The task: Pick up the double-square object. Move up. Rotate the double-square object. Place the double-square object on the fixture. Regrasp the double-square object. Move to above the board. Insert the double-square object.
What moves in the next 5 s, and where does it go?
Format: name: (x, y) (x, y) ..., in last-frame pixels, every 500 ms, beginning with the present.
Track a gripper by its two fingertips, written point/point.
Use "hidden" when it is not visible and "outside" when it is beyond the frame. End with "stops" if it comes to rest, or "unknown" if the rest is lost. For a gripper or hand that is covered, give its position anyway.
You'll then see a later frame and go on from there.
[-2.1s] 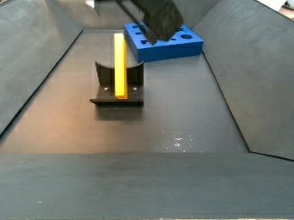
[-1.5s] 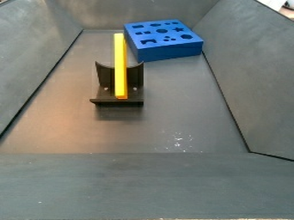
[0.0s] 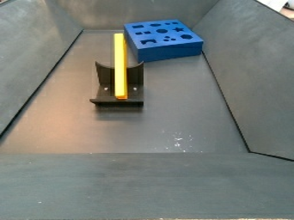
yellow double-square peg: (120, 66) (120, 66) (120, 66) (120, 66) (120, 66) (120, 66) (119, 66) (122, 47) (125, 29) (129, 14) (141, 5)
gripper: outside outside outside outside (101, 25)/(137, 22) (102, 43)/(136, 41) (112, 54)/(127, 53) (115, 36)/(132, 36) (119, 8)/(137, 8) outside outside

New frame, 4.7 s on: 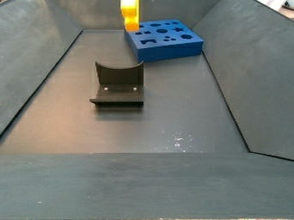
yellow double-square peg: (130, 8) (149, 3) hidden hidden hidden (158, 0) (156, 1) (154, 2) (149, 3) (145, 5) (144, 8)

